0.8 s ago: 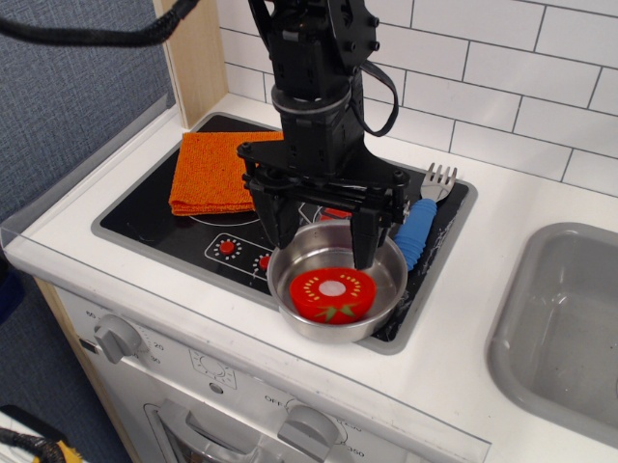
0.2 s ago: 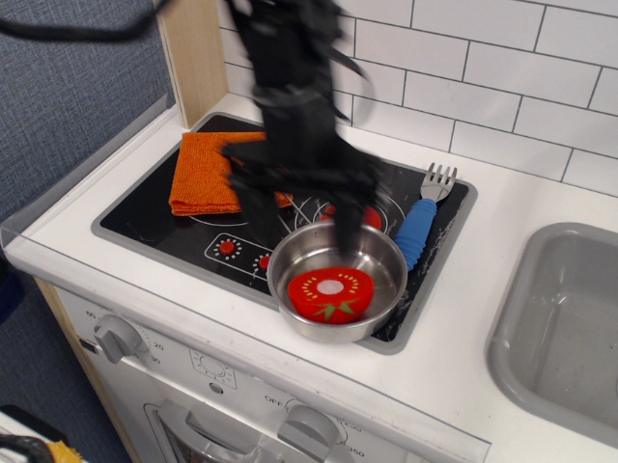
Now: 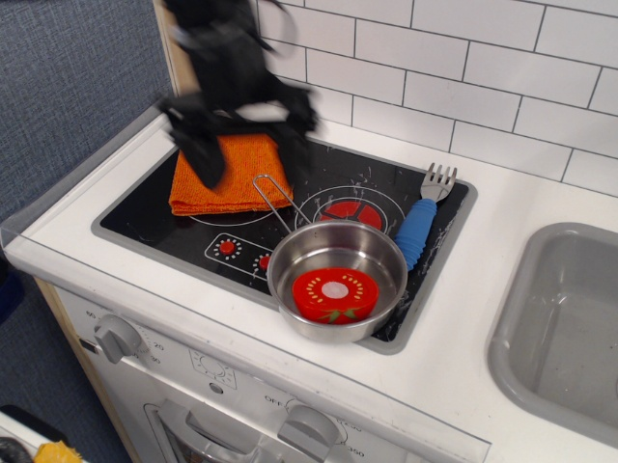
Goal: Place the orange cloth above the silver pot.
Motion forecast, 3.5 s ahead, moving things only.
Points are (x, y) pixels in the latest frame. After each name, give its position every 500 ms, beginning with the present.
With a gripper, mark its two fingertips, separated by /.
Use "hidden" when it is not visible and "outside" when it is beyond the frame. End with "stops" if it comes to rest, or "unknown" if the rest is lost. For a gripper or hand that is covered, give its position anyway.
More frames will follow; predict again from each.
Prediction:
orange cloth: (234, 173) (234, 173) (234, 173) (240, 168) (301, 174) (366, 184) (379, 188) (382, 190)
fork with blue handle: (421, 218) (421, 218) (421, 218) (421, 218) (422, 218) (426, 220) (443, 227) (451, 231)
black gripper: (211, 186)/(298, 185) (158, 148)/(228, 143) (179, 152)/(244, 148) (210, 157)/(269, 155) (275, 163)/(334, 167) (342, 169)/(403, 182) (359, 170)/(421, 185) (357, 149)/(422, 163)

